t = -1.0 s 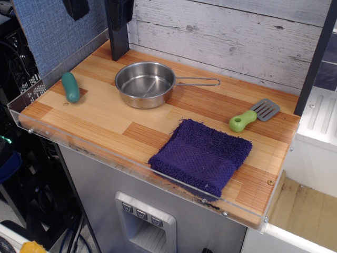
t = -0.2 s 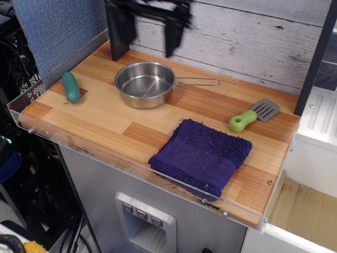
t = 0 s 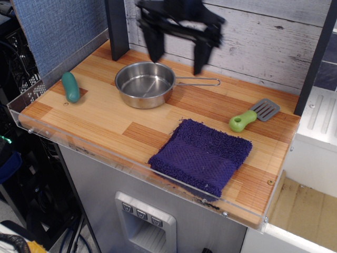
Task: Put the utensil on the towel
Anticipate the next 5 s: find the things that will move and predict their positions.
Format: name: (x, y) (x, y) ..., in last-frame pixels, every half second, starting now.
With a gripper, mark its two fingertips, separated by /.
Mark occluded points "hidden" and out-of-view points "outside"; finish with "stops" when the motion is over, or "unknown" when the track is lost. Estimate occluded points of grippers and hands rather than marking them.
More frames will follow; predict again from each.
green-handled grey spatula: (255, 115) (255, 115) (255, 115) (255, 115) (255, 115) (254, 115) (274, 96) (257, 85) (227, 95) (211, 121) (199, 143)
black robot gripper: (155, 62)/(197, 74) (195, 84)/(232, 98) (221, 97)/(257, 112) (234, 116)/(269, 131) (224, 125)/(258, 139) (233, 130)/(254, 139) (252, 112)/(271, 124) (232, 106)/(253, 116) (201, 120)/(223, 129) (186, 142)/(207, 151) (176, 160)/(196, 169)

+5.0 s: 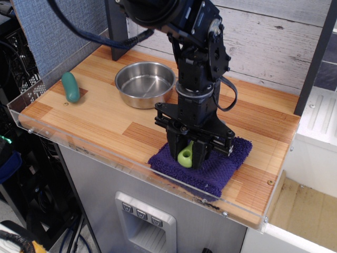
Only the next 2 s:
black robot gripper: (176, 160)/(196, 169) (166, 129)/(198, 141) (156, 98)/(200, 113) (132, 77)/(174, 90) (128, 70)/(168, 83)

